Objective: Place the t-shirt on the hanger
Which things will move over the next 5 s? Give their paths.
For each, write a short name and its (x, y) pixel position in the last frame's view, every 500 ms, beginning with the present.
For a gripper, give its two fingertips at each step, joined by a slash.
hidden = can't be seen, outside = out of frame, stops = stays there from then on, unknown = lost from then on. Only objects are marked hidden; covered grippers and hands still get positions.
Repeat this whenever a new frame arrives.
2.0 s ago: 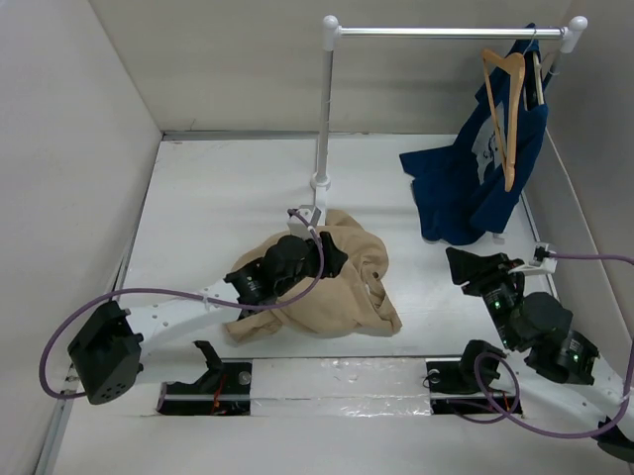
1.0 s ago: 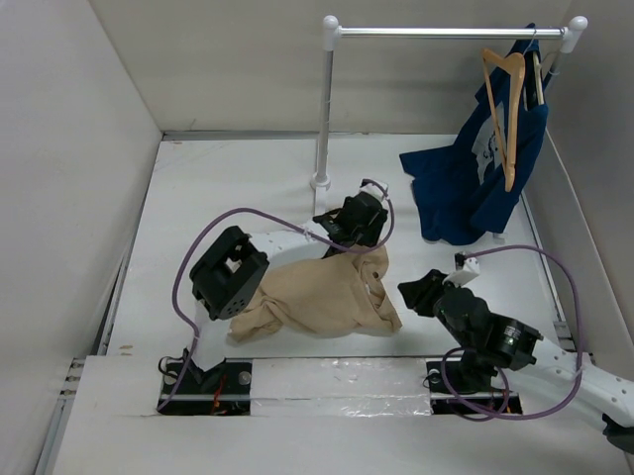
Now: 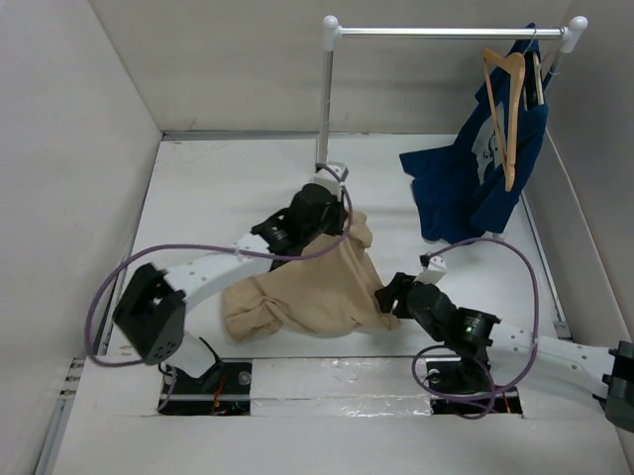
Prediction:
robot's left gripper: (344, 215)/(347, 216) (315, 244)/(318, 244) (300, 230)/(303, 230) (307, 237)/(310, 237) (311, 239)/(314, 239) (329, 225)/(334, 226) (344, 244)/(359, 249) (342, 225)/(355, 229) (349, 224)/(357, 226) (354, 222)/(357, 223) (351, 228)/(353, 230)
robot's right gripper: (376, 291)/(393, 293) (371, 291)/(371, 291) (355, 288)/(366, 286) (329, 255)/(343, 248) (333, 252)/(333, 252) (347, 198)/(347, 198) (359, 209)/(359, 209) (366, 206)/(366, 206) (366, 209)/(366, 209) (368, 195)/(368, 195) (380, 187)/(381, 186)

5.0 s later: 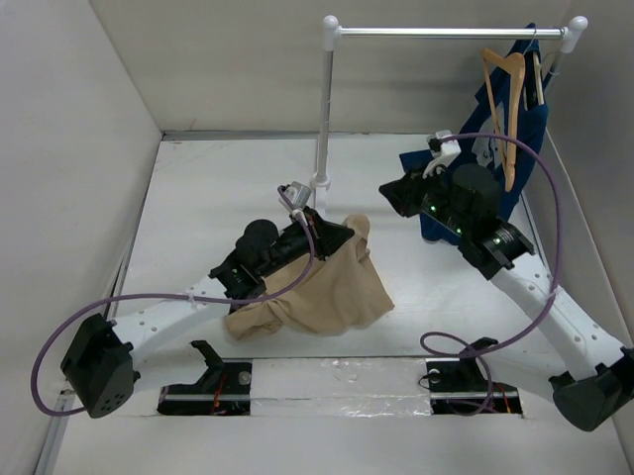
tan t-shirt: (316, 285) (316, 286) (316, 287) (316, 287) (316, 287) (316, 287) (316, 287) (316, 287) (315, 286) (309, 279) (295, 261)
wooden hanger: (506, 109) (506, 109) (505, 108) (502, 105) (499, 103) (503, 103) (500, 105) (504, 105) (470, 133) (425, 206) (414, 243)
robot's left gripper: (351, 228)/(353, 230) (354, 231)/(356, 232) (350, 239)/(352, 241) (351, 242)/(353, 243) (351, 242)/(353, 244) (351, 242)/(353, 243) (351, 242)/(353, 243) (349, 241)/(352, 243) (343, 237)/(346, 239) (327, 208)/(330, 209) (321, 166)/(324, 166)
robot's right gripper: (380, 186)/(381, 186) (481, 106)/(495, 110) (505, 110)/(521, 117) (506, 114)/(517, 119) (500, 113)/(502, 114) (496, 114)/(503, 116) (494, 118)/(497, 119) (497, 114)/(500, 115) (462, 150)/(465, 150) (425, 236)/(427, 236) (420, 270)/(422, 269)

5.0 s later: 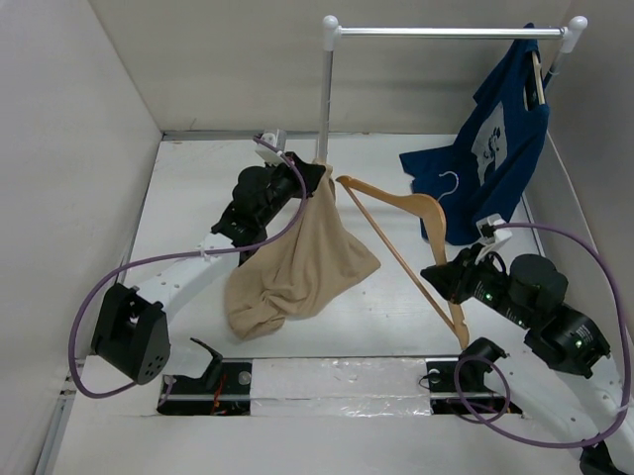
tan t-shirt: (295, 261) (295, 260) (295, 249) (278, 235) (277, 230) (272, 218) (277, 218) (282, 218) (284, 219) (286, 225) (288, 230)
wooden hanger: (414, 243) (403, 242) (376, 226) (341, 220) (313, 200) (288, 188) (291, 186) (295, 188) (297, 190) (298, 188) (299, 185)
robot's left gripper: (321, 166)/(324, 166) (328, 170)/(330, 171) (314, 177)/(316, 177) (287, 174)/(289, 175) (302, 183)/(304, 184) (318, 188)/(320, 190) (303, 176)/(313, 183) (263, 150)/(280, 149) (266, 151)/(282, 146) (280, 150)/(285, 149) (311, 162)/(313, 162)
robot's right gripper: (420, 270)/(422, 269) (406, 270)/(408, 269) (385, 249)/(387, 248) (338, 251)/(340, 250) (328, 228)/(330, 227) (305, 215)/(306, 214) (303, 223)/(304, 222) (308, 223)/(309, 222) (310, 224)/(311, 223) (309, 226)/(310, 225) (304, 215)/(306, 213)

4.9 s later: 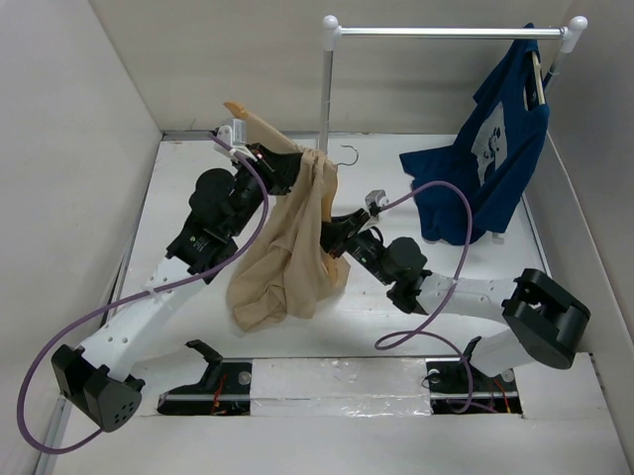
tan t-shirt: (287, 230) (291, 230) (293, 231) (294, 233) (294, 237) (293, 241) (295, 245) (294, 246) (293, 249) stops
wooden hanger: (298, 186) (302, 179) (302, 178) (301, 182) (300, 184) (302, 186) (308, 188) (305, 188) (308, 197) (315, 199) (317, 203)
robot's left gripper: (301, 154)/(304, 154) (318, 171)/(330, 173) (276, 152)/(290, 152) (269, 147)/(288, 140) (289, 147)/(307, 140) (296, 153)/(313, 146) (300, 158)/(308, 153) (302, 161)/(317, 153) (303, 167)/(316, 157) (306, 165)/(316, 151) (294, 175)/(305, 157)
robot's right gripper: (306, 221)/(307, 219) (310, 204)/(312, 203) (313, 210)/(315, 209) (313, 215)/(315, 214) (311, 219)/(313, 218) (309, 217)/(311, 216) (318, 217)/(320, 216) (314, 215)/(316, 214) (321, 224)/(323, 222) (326, 223)/(328, 221) (330, 227)/(332, 225)

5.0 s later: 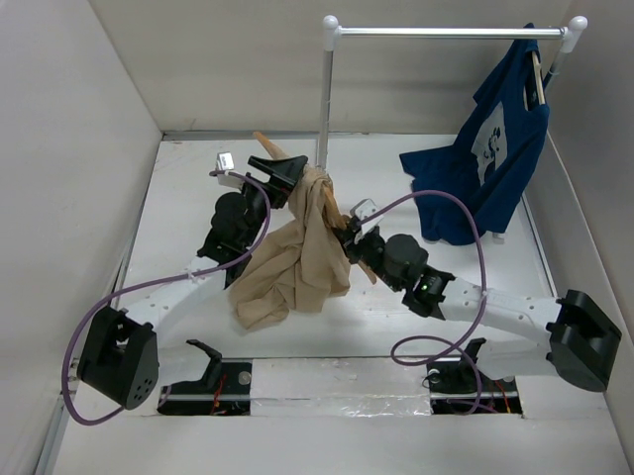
wooden hanger: (317, 203) (315, 201) (312, 199) (305, 207) (299, 210) (296, 210) (297, 210) (296, 208) (294, 204) (290, 198) (286, 197)
robot's left gripper: (294, 175)/(305, 157) (300, 164)/(310, 148) (310, 156)/(312, 151) (304, 170)/(306, 166) (297, 178)/(298, 175) (290, 176)/(289, 173) (291, 177)/(290, 173) (291, 171)/(290, 167) (292, 171)/(291, 167) (287, 150)/(285, 146) (280, 144)/(278, 140)
robot's right gripper: (330, 227)/(332, 225) (329, 225)/(331, 223) (327, 232)/(329, 230) (318, 239)/(331, 227) (349, 242)/(350, 242) (337, 256)/(347, 249) (334, 252)/(341, 247) (330, 256)/(336, 252) (332, 252)/(332, 252) (337, 283)/(337, 283) (334, 292)/(334, 292)

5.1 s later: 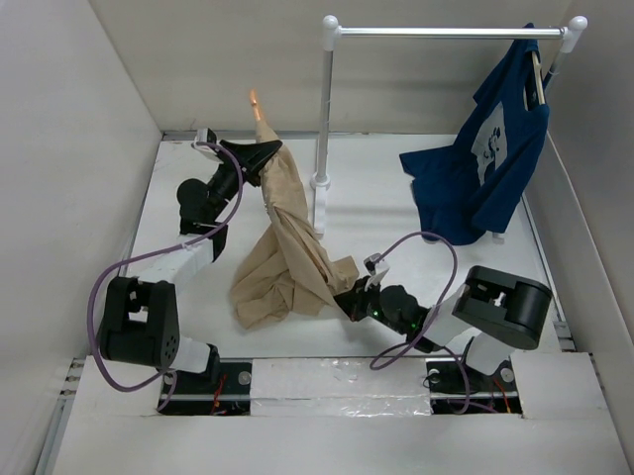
tan t-shirt: (285, 247) (282, 238) (283, 257) (288, 274) (290, 280) (289, 278) (290, 278) (290, 277) (290, 276) (290, 276) (297, 272)
wooden hanger: (285, 198) (280, 186) (290, 227) (299, 263) (302, 269) (300, 267) (300, 267) (301, 266) (302, 263) (302, 262) (322, 258)
robot's left gripper: (282, 144)/(278, 139) (280, 123)/(276, 119) (293, 177)/(291, 172) (302, 217)/(301, 211) (300, 218)/(298, 212) (298, 218)/(297, 212) (299, 219)/(298, 213) (298, 219)/(297, 213) (298, 217)/(297, 211) (297, 217)/(296, 211) (294, 211)/(296, 200)
robot's right gripper: (333, 297)/(333, 297) (322, 298)/(322, 298) (325, 293)/(325, 293) (312, 335)/(322, 327) (300, 292)/(300, 292) (300, 285)/(301, 284) (304, 287)/(307, 286) (301, 289)/(306, 287) (305, 285)/(313, 282) (306, 283)/(312, 281) (328, 269)/(331, 269)

